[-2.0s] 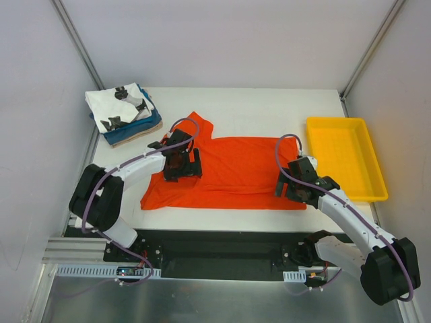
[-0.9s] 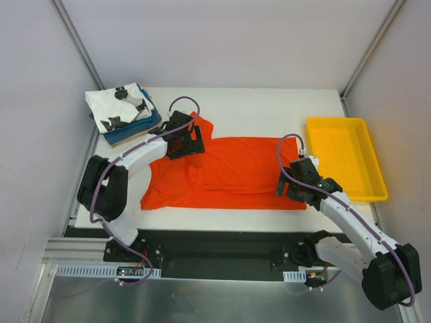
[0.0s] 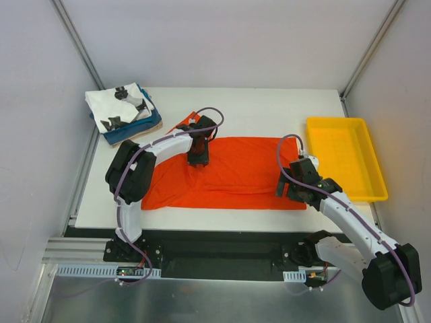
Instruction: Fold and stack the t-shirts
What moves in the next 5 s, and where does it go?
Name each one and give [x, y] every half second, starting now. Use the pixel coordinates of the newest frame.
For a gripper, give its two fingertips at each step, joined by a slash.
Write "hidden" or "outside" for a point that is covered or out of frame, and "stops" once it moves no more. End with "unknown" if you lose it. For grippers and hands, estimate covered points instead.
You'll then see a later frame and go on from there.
orange t-shirt: [220, 171] [220, 171] [220, 171] [220, 171] [220, 171] [220, 171] [220, 177] [216, 187] [215, 190] stops
robot's left gripper: [197, 165]/[203, 165] [202, 168]/[202, 168] [208, 165]/[211, 165] [196, 158]/[219, 161] [167, 170]/[191, 168] [163, 183]/[184, 177] [159, 191]/[180, 183] [154, 207]/[175, 196] [150, 209]/[172, 198] [162, 142]/[185, 135] [170, 123]/[186, 121]
robot's right gripper: [279, 192]/[302, 197] [280, 192]/[303, 197] [280, 192]/[303, 197] [279, 193]/[302, 198] [269, 189]/[291, 194] [263, 180]/[284, 185] [266, 190]/[287, 195] [266, 199]/[288, 203] [265, 198]/[288, 202] [274, 166]/[298, 171] [278, 170]/[302, 176]

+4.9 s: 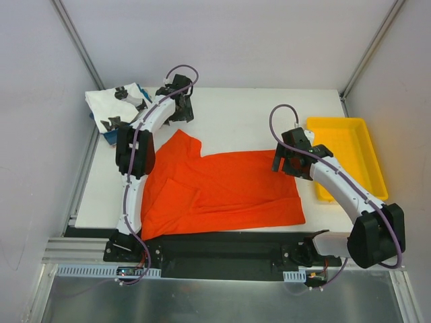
orange t-shirt: [215, 190] [215, 190] [215, 190] [215, 191] [215, 192] [216, 192] [216, 193] [218, 197] [219, 200] [220, 202] [220, 205]
robot's left gripper: [170, 123]/[186, 121] [175, 129]/[184, 128] [180, 132]/[180, 132] [176, 138]/[177, 138] [180, 146]/[181, 146] [176, 154]/[177, 154] [177, 158]/[178, 158] [174, 175]/[174, 175] [171, 188]/[172, 188] [170, 196]/[171, 196] [166, 212]/[167, 212]
robot's right gripper: [278, 170]/[301, 175] [278, 172]/[301, 177] [279, 169]/[302, 175] [274, 142]/[294, 147] [275, 146]/[295, 150] [277, 149]/[287, 151] [283, 154]/[284, 154] [287, 164]/[288, 164] [292, 163]/[292, 163] [294, 165]/[294, 166] [296, 173]/[297, 173]

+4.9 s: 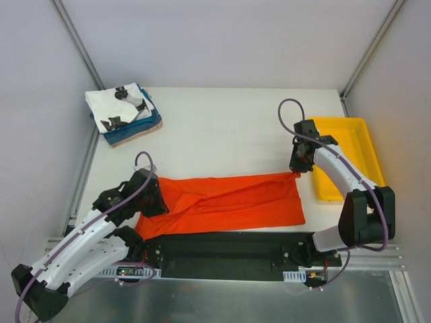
robot's left gripper: [167, 210]/[168, 210] [166, 216]/[166, 216] [160, 230]/[178, 222] [152, 212]/[175, 203] [147, 201]/[160, 192] [156, 194]/[158, 192] [155, 193]/[158, 191] [155, 193]/[158, 191] [151, 194]/[160, 187] [154, 194]/[159, 190] [156, 188]/[157, 188]
robot's right gripper: [295, 171]/[296, 171] [297, 176]/[298, 176] [292, 176]/[306, 179] [265, 177]/[288, 177] [198, 198]/[216, 190] [175, 206]/[187, 197] [171, 207]/[182, 196] [185, 223]/[195, 210] [198, 224]/[213, 211] [205, 214]/[223, 203] [214, 209]/[233, 199]

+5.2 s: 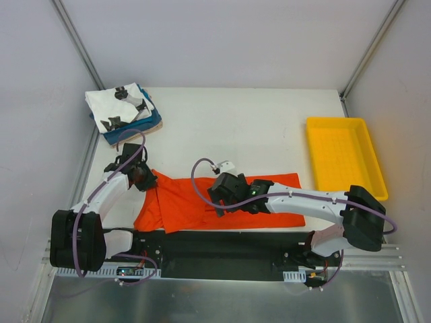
orange t-shirt: [219, 202] [219, 201] [219, 202] [220, 202] [223, 194] [227, 180] [229, 180] [230, 180] [230, 180] [232, 176] [234, 171]
robot's left gripper: [156, 184]/[156, 184] [147, 185]/[157, 179] [148, 185]/[167, 171] [161, 202]/[182, 191] [174, 176]/[193, 166] [216, 129]/[231, 118] [222, 126]/[237, 115] [217, 120]/[234, 114] [166, 182]/[188, 176] [161, 190]/[182, 182] [165, 191]/[186, 184]
robot's right gripper: [218, 208]/[237, 199] [224, 204]/[245, 196] [252, 188]/[275, 188] [262, 187]/[283, 192] [260, 187]/[280, 194] [223, 236]/[242, 232] [225, 230]/[245, 223] [232, 196]/[254, 192] [221, 173]/[242, 171] [216, 157]/[236, 158] [222, 142]/[240, 147]

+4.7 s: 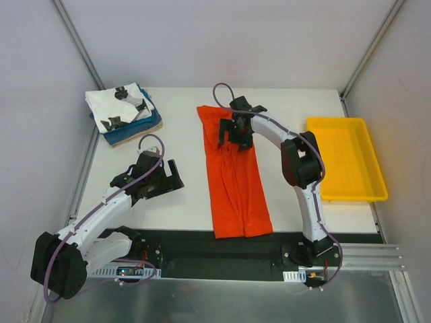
orange t-shirt: [234, 172] [235, 169] [235, 168] [235, 168] [235, 168] [233, 168] [231, 169] [229, 163] [229, 151] [230, 147] [230, 146]
robot's left gripper: [161, 191]/[183, 184] [177, 194]/[195, 188] [204, 220]/[219, 215] [218, 229]/[223, 228] [221, 229]/[222, 229] [221, 229]/[221, 229] [213, 233]/[214, 233] [206, 218]/[207, 218] [206, 176]/[207, 176] [209, 155]/[209, 155] [206, 150]/[208, 149]
robot's right gripper: [220, 148]/[239, 151] [222, 144]/[240, 149] [246, 166]/[266, 169] [269, 188]/[290, 194] [269, 210]/[290, 216] [262, 224]/[276, 228] [260, 231]/[260, 232] [253, 209]/[253, 209] [257, 170]/[257, 170] [255, 148]/[256, 149] [253, 145]/[253, 145]

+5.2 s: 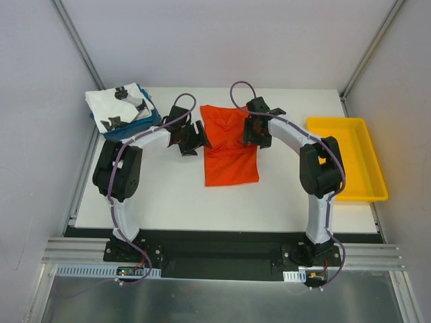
robot's left gripper: [198, 153]/[212, 146] [183, 169]/[201, 161] [171, 198]/[189, 190] [170, 202]/[188, 193] stops
robot's right gripper: [247, 145]/[260, 147] [242, 156]/[263, 159] [218, 165]/[237, 165] [211, 151]/[231, 149] [213, 118]/[233, 117] [213, 152]/[232, 148] [212, 154]/[231, 150] [210, 132]/[229, 128] [217, 149]/[237, 145] [212, 146]/[231, 143] [222, 138]/[242, 136]

